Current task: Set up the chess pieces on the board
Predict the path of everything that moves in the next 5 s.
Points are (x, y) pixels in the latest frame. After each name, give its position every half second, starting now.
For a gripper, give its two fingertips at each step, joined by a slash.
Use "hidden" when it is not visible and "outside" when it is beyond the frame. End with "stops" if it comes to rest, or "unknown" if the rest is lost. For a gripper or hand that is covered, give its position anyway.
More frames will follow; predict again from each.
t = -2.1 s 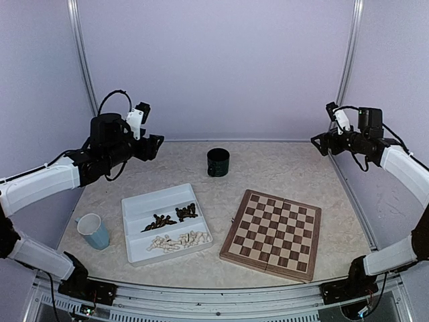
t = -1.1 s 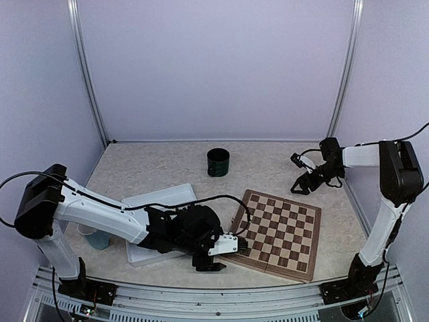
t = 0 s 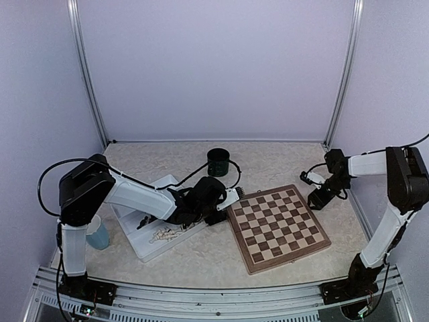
robot's left gripper: (216, 191)/(225, 212) (224, 183)/(236, 205) (185, 153)/(204, 164) (162, 163)/(183, 170) (161, 171)/(178, 176) (170, 190)/(181, 196) (184, 201)/(194, 208) (184, 212)/(193, 219) (187, 217)/(191, 220) (189, 203)/(191, 205) (225, 217)/(227, 220)
robot's right gripper: (307, 207)/(316, 200) (310, 203)/(320, 189) (284, 245)/(280, 218) (281, 269)/(270, 241) (276, 256)/(270, 229) (276, 214)/(278, 194) (292, 203)/(298, 191) (292, 200)/(298, 189) stops

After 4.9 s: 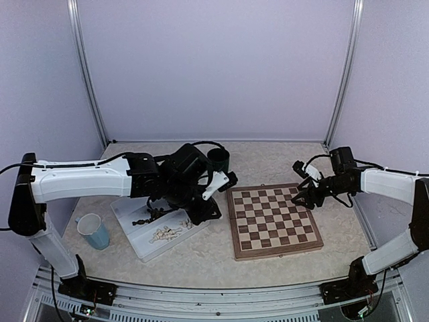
robot's left gripper: (216, 212)/(219, 215) (245, 231)/(246, 234) (251, 236)/(253, 239) (255, 240)/(256, 243) (252, 235)/(257, 248) (198, 186)/(207, 193) (183, 210)/(190, 215) (181, 219)/(186, 223) (182, 222)/(184, 224) (215, 211)/(217, 213) (233, 233)/(235, 236)

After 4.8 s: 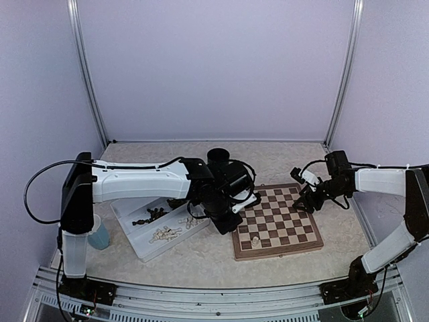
robot's left gripper: (232, 227)/(233, 229) (239, 235)/(241, 237) (242, 237)/(244, 239) (240, 233)/(246, 240) (218, 219)/(226, 228) (174, 213)/(181, 219) (179, 213)/(187, 220) (187, 217)/(195, 225) (180, 211)/(196, 227) (179, 216)/(188, 226) (181, 223)/(184, 227)
robot's right gripper: (294, 206)/(301, 194) (294, 206)/(301, 195) (294, 206)/(301, 195) (294, 206)/(301, 195) (294, 206)/(301, 195) (294, 207)/(301, 195) (283, 192)/(287, 181) (272, 196)/(275, 186) (273, 197)/(275, 186) (273, 201)/(275, 191) (273, 204)/(275, 194)

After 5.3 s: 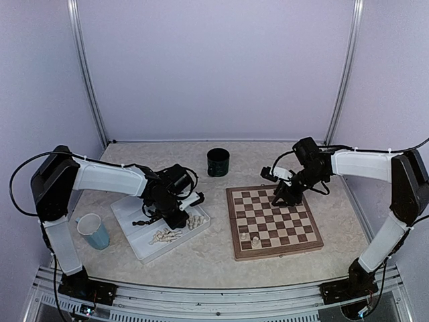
white pawn: (189, 223) hidden hidden (206, 207) hidden hidden (223, 198) (256, 174) (258, 174) (260, 176) (262, 177)
robot's left gripper: (182, 224)/(183, 226) (187, 207)/(189, 209) (198, 206)/(199, 207) (202, 206)/(203, 207) (203, 211)/(205, 211) (204, 211)/(205, 212) (190, 182)/(197, 187) (219, 149)/(232, 166) (244, 164)/(251, 178) (255, 171)/(259, 181) (259, 175)/(261, 179)
robot's right gripper: (272, 204)/(275, 195) (248, 182)/(248, 170) (217, 205)/(214, 192) (213, 211)/(209, 196) (211, 214)/(207, 201) (209, 211)/(207, 206) (229, 198)/(228, 193) (257, 181)/(256, 179) (260, 180)/(258, 178) (261, 183)/(259, 180) (261, 184)/(259, 181)

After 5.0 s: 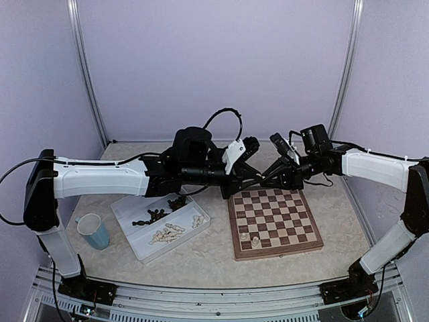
white pawn: (262, 177) (267, 178) hidden (255, 232) hidden hidden (255, 233) stops
robot's left gripper: (259, 175)/(261, 180) (266, 182)/(267, 185) (264, 220)/(265, 223) (256, 228)/(257, 231) (255, 230)/(257, 235) (254, 226)/(258, 235) (210, 189)/(218, 199) (179, 212)/(185, 221) (179, 221)/(184, 231) (183, 223)/(185, 226) (180, 212)/(185, 219)
robot's right gripper: (261, 183)/(259, 181) (289, 179)/(292, 170) (293, 176)/(299, 167) (292, 178)/(298, 168) (292, 178)/(298, 169) (292, 178)/(298, 169) (291, 180)/(296, 172) (288, 185)/(292, 178) (287, 187)/(290, 180) (285, 189)/(289, 182) (283, 191)/(286, 184)

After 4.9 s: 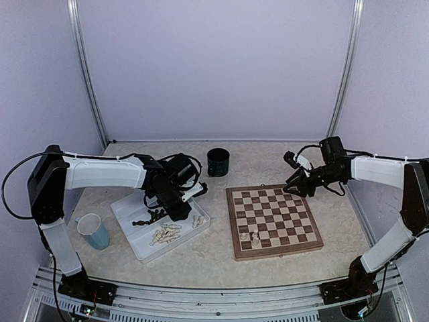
robot's left gripper: (180, 212)/(186, 218) (173, 219)/(178, 226) (178, 224)/(181, 229) (183, 220)/(189, 228) (173, 222)/(179, 230) (166, 225)/(171, 232) (172, 225)/(176, 229) (175, 210)/(180, 215) (168, 219)/(175, 226) (143, 189)/(160, 198) (113, 170)/(138, 173)
robot's right gripper: (284, 190)/(287, 183) (281, 193)/(284, 186) (281, 194)/(284, 186) (280, 194)/(283, 187) (279, 196)/(281, 188) (278, 198)/(281, 190) (273, 192)/(275, 185) (226, 197)/(227, 193) (215, 204)/(216, 200) (185, 215)/(187, 209) (176, 236)/(180, 227)

